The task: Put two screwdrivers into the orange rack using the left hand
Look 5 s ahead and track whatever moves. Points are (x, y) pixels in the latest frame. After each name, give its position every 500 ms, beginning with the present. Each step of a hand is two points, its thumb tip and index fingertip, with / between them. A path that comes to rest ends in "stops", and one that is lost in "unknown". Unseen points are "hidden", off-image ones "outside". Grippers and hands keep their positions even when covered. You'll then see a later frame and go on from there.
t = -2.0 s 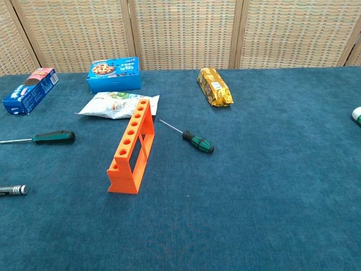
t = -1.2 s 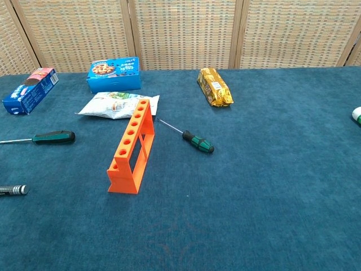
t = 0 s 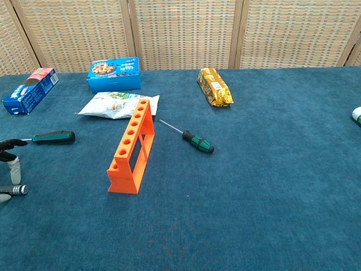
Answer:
black and silver screwdriver: (11, 190) (11, 182) (16, 104) (59, 38) (107, 72) (113, 88) (120, 93) (123, 97) (123, 116) (122, 130) (123, 138)
five-fingered robot hand: (9, 197)/(16, 182) (10, 189)/(14, 176) (20, 101)/(19, 84) (46, 7)/(48, 0) (105, 51)/(100, 28) (112, 67)/(107, 44) (120, 75)/(116, 54) (123, 78)/(118, 57) (124, 101)/(120, 82) (122, 117)/(120, 98) (122, 125)/(122, 105)

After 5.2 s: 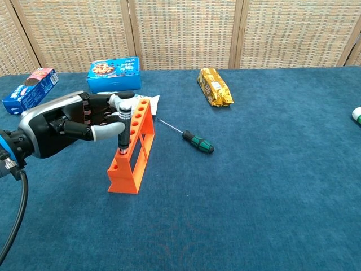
five-fingered robot hand: (122, 127)/(122, 108) (98, 111)/(115, 70) (72, 69)/(107, 50) (81, 57)/(128, 93) (101, 78)/(136, 117) (104, 86)/(134, 126) (99, 79)/(129, 118) (85, 78)/(118, 81) (64, 104)/(87, 53) (52, 131)/(62, 109) (54, 140)/(62, 121)

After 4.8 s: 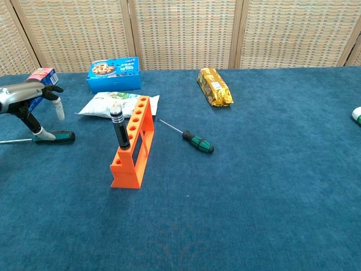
large teal and black screwdriver: (41, 138) (41, 138) (41, 138) (40, 135) (44, 77) (68, 41) (107, 37) (117, 41) (124, 47) stops
five-fingered robot hand: (54, 138)/(62, 119) (55, 143)/(61, 125) (58, 143)/(61, 129) (58, 139)/(60, 125) (45, 71)/(41, 50) (61, 22)/(55, 8) (99, 10)/(94, 0) (111, 14)/(106, 0) (118, 25)/(112, 8) (120, 30)/(113, 13) (121, 28)/(114, 11)

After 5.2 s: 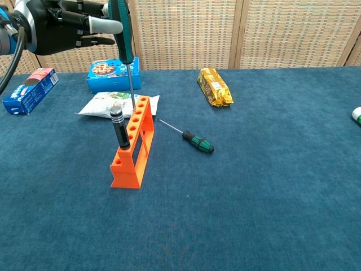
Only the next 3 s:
large teal and black screwdriver: (125, 48) (129, 65) (133, 89) (137, 104) (138, 106) stops
five-fingered robot hand: (121, 27)/(114, 11) (125, 45)/(119, 27) (129, 71)/(123, 53) (130, 86)/(125, 67) (128, 87)/(127, 64) (90, 80)/(97, 40) (37, 71)/(47, 16)

